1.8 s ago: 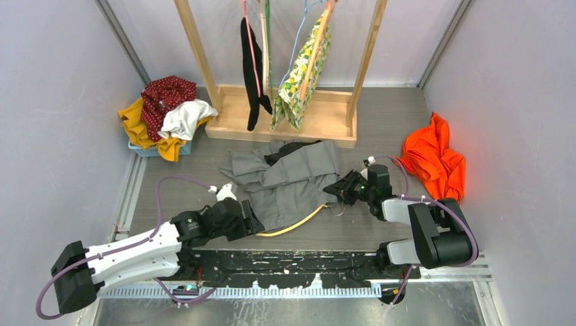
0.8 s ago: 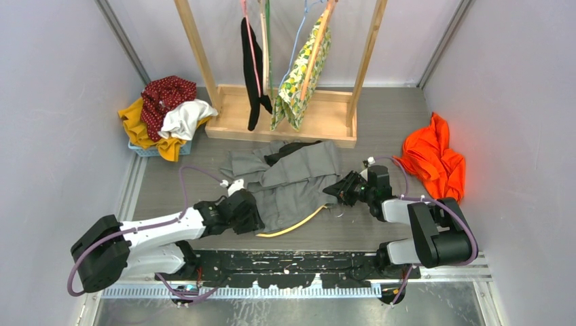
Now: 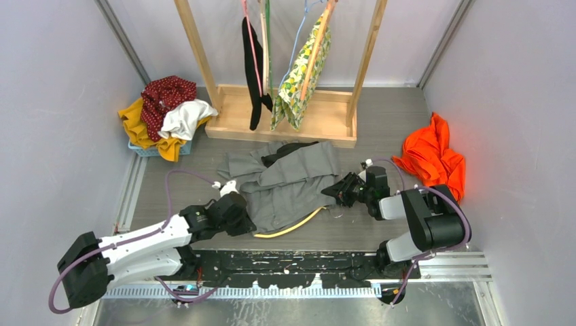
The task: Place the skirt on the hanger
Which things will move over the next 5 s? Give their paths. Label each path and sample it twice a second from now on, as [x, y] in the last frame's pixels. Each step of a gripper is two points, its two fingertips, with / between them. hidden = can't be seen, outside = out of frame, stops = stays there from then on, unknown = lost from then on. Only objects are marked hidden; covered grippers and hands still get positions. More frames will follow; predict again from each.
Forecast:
gray pleated skirt: [283, 183] [279, 184] [278, 185] [277, 185] [276, 185] [275, 185] [275, 185] [275, 184] [272, 184] [269, 184] [266, 185]
robot's left gripper: [253, 227]/[253, 227] [248, 231]/[249, 231] [249, 231]/[249, 231] [249, 231]/[250, 231] [252, 229]/[252, 229] [254, 228]/[254, 228] [253, 229]/[254, 229] [253, 229]/[254, 229] [253, 229]/[254, 229] [251, 231]/[252, 231] [258, 238]/[259, 238]
robot's right gripper: [323, 191]/[324, 193] [324, 184]/[331, 192] [328, 199]/[337, 204] [312, 222]/[319, 225] [303, 215]/[310, 217] [304, 224]/[311, 225] [302, 225]/[311, 227] [299, 223]/[309, 224] [300, 223]/[301, 223] [305, 212]/[306, 213] [305, 205]/[306, 206]

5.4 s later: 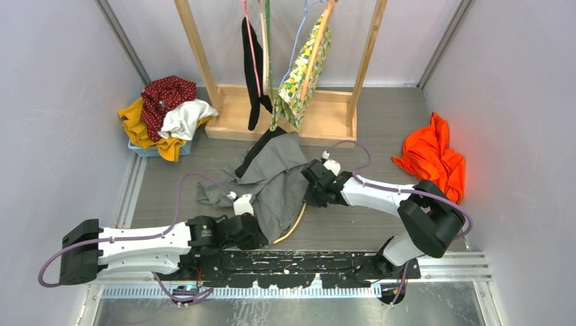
gray pleated skirt: [265, 185] [265, 185] [265, 185] [266, 186] [266, 188] [263, 188] [259, 188] [257, 191] [249, 190] [244, 191] [240, 194]
yellow hanger: [291, 212] [292, 209] [294, 207] [297, 205] [299, 203] [297, 202] [292, 206] [293, 211] [287, 210] [284, 211] [281, 214]
robot's left gripper: [266, 241]/[266, 241] [275, 242]/[275, 242] [283, 238]/[283, 238] [294, 242]/[294, 242] [296, 239]/[296, 239] [302, 249]/[302, 249] [296, 260]/[301, 260] [279, 234]/[289, 234] [272, 233]/[286, 236] [273, 234]/[284, 238] [271, 238]/[273, 239]
robot's right gripper: [306, 200]/[307, 201] [307, 197]/[308, 198] [308, 194]/[309, 195] [308, 193]/[308, 194] [310, 191]/[310, 191] [308, 191]/[309, 192] [304, 199]/[305, 200] [300, 204]/[301, 204] [293, 199]/[294, 200] [291, 204]/[292, 204] [290, 202]/[300, 203]

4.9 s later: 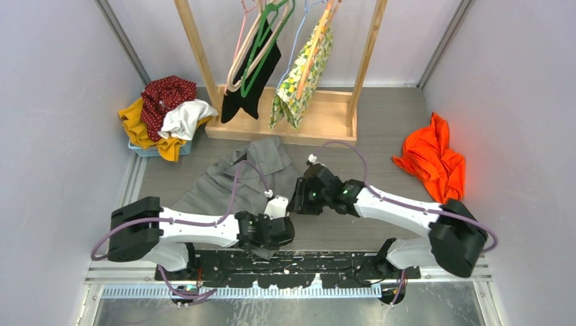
gray pleated skirt: [240, 194] [237, 197] [236, 199] [238, 199] [244, 197] [252, 195] [257, 192] [257, 191] [256, 190] [256, 188] [253, 186]
yellow hanger: [282, 213] [276, 218] [273, 222] [274, 223] [278, 226] [280, 229] [278, 231] [273, 233] [268, 234] [265, 232] [260, 231]
robot's left gripper: [273, 238]/[275, 238] [264, 242]/[266, 243] [264, 248]/[266, 249] [265, 249]/[267, 250] [266, 247]/[268, 248] [261, 238]/[263, 239] [260, 238]/[262, 238] [255, 238]/[257, 238] [250, 237]/[252, 238] [246, 237]/[248, 237] [245, 236]/[247, 236]
robot's right gripper: [288, 209]/[298, 211] [299, 179]/[306, 181] [283, 177]/[292, 179] [284, 185]/[284, 185] [283, 205]/[283, 205] [299, 222]/[304, 222] [297, 230]/[303, 225] [280, 246]/[284, 237] [265, 250]/[267, 241] [263, 250]/[266, 238] [262, 240]/[266, 229]

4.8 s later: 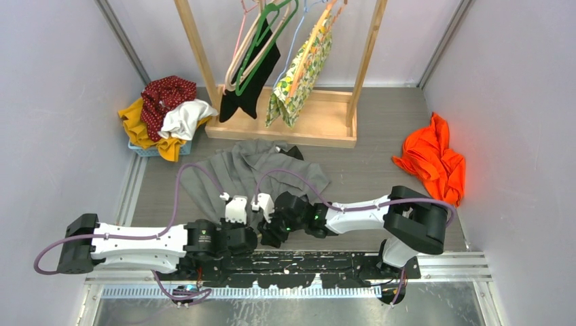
gray pleated skirt: [254, 186] [251, 186] [251, 186] [251, 186] [255, 186] [275, 190] [286, 192] [290, 193] [295, 195] stops
yellow hanger: [261, 231] [259, 231] [259, 231] [259, 232] [259, 232] [271, 229] [277, 229] [281, 229] [285, 228] [289, 226] [290, 222]
robot's left gripper: [246, 236]/[247, 236] [245, 236]/[247, 236] [245, 235]/[246, 236] [244, 236]/[245, 237] [243, 236]/[245, 236] [241, 235]/[244, 236] [230, 232]/[243, 233] [222, 223]/[243, 222] [238, 223]/[253, 222] [249, 222]/[250, 222] [251, 221]/[252, 221]
robot's right gripper: [262, 241]/[266, 230] [259, 239]/[263, 228] [259, 237]/[263, 227] [265, 239]/[269, 229] [260, 238]/[263, 231] [267, 232]/[267, 232] [272, 230]/[272, 230] [272, 230]/[273, 230] [275, 231]/[276, 231] [279, 226]/[279, 225] [279, 216]/[280, 216]

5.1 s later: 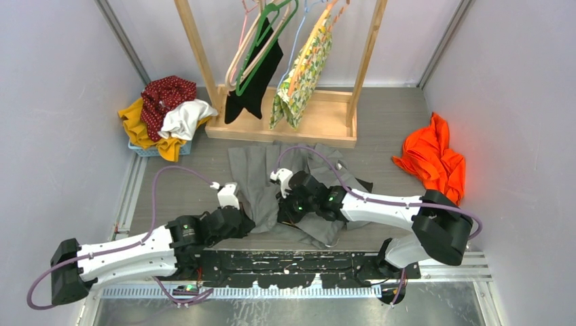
gray pleated skirt: [294, 192] [285, 194] [282, 195] [284, 196] [284, 194] [280, 191] [277, 191] [277, 191] [283, 194] [291, 197] [294, 195]
robot's left gripper: [253, 224]/[253, 224] [259, 236]/[260, 236] [247, 234]/[248, 234] [246, 234]/[247, 234] [246, 233]/[247, 233] [246, 233]/[247, 233] [246, 233]/[247, 233] [245, 233]/[246, 233] [243, 233]/[243, 233] [246, 233]/[247, 233] [259, 232]/[260, 232]
robot's right gripper: [280, 216]/[280, 216] [285, 197]/[285, 196] [279, 232]/[282, 228] [273, 262]/[276, 254] [267, 249]/[275, 236] [267, 241]/[275, 228] [264, 232]/[271, 221] [263, 238]/[268, 228] [266, 232]/[267, 230] [269, 224]/[270, 222] [272, 220]/[274, 219]

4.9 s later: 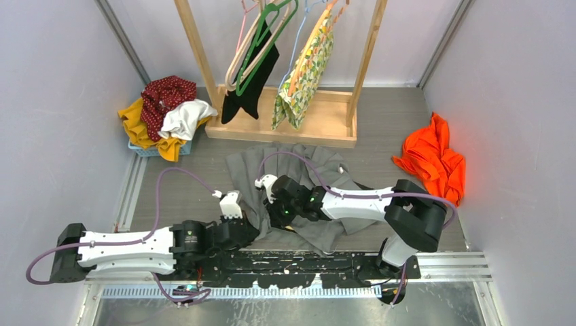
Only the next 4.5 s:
gray pleated skirt: [293, 195] [302, 195] [310, 195] stops
yellow hanger: [291, 223] [292, 218] [295, 215] [296, 218] [296, 218] [296, 218] [296, 218] [296, 218] [300, 216] [301, 211]
robot's left gripper: [257, 232]/[258, 232] [257, 235]/[260, 235] [226, 220]/[241, 218] [238, 210]/[253, 208] [251, 213]/[261, 216] [256, 215]/[267, 217] [259, 205]/[269, 207] [265, 197]/[268, 198] [261, 193]/[261, 193] [262, 199]/[262, 199]
robot's right gripper: [273, 220]/[274, 219] [275, 215]/[277, 213] [275, 208]/[277, 206] [279, 211]/[281, 210] [280, 215]/[281, 213] [280, 215]/[281, 213] [280, 216]/[281, 214] [280, 217]/[281, 215] [286, 211]/[288, 210] [291, 206]/[292, 205]

